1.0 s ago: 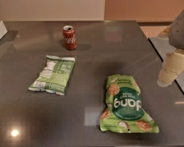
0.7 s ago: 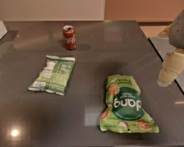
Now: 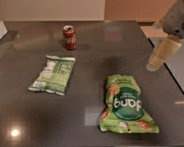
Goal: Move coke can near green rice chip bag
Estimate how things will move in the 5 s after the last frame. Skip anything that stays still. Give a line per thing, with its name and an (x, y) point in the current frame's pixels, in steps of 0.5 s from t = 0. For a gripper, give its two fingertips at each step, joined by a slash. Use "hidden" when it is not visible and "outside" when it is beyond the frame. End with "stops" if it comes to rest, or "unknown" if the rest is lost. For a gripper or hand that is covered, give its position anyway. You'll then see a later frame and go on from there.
robot gripper: (150, 69)/(154, 26) (132, 57)/(140, 19) (112, 50)/(124, 16) (101, 46)/(115, 16) (90, 44)/(106, 17) (81, 43)/(97, 19) (72, 42)/(89, 20) (67, 41)/(83, 21) (63, 40)/(79, 22) (62, 38)/(75, 24) (63, 34)/(69, 29)

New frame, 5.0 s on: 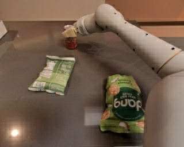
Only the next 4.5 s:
red Coca-Cola can: (70, 37) (72, 37) (76, 37) (86, 41) (96, 45) (104, 50) (109, 56) (112, 61) (114, 61) (115, 60)
robot gripper: (63, 34)/(69, 29) (66, 33)/(71, 28) (69, 33)/(74, 28) (79, 37)/(84, 31) (90, 41)/(94, 35) (98, 46)/(102, 39) (102, 52)/(106, 46) (106, 57)/(110, 50) (108, 58)/(111, 51) (109, 57)/(112, 50)

